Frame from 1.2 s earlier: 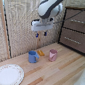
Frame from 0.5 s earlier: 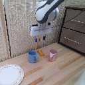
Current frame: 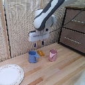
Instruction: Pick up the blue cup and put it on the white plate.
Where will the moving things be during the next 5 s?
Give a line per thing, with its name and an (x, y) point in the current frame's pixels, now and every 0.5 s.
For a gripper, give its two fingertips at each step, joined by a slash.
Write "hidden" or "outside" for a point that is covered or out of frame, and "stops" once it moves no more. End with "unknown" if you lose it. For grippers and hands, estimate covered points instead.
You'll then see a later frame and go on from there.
blue cup: (33, 57) (33, 57) (32, 57) (32, 57) (32, 58) (32, 54) (27, 51) (18, 52) (12, 57) (9, 63) (7, 69)
gripper: (43, 44)/(36, 46) (41, 49)/(34, 51) (39, 53)/(31, 55) (38, 56)/(31, 58) (35, 56)/(34, 56) (35, 52)/(35, 52) (31, 47)/(31, 47) (21, 49)/(21, 49) (13, 56)/(13, 56) (10, 68)/(9, 68) (8, 69)/(7, 69)

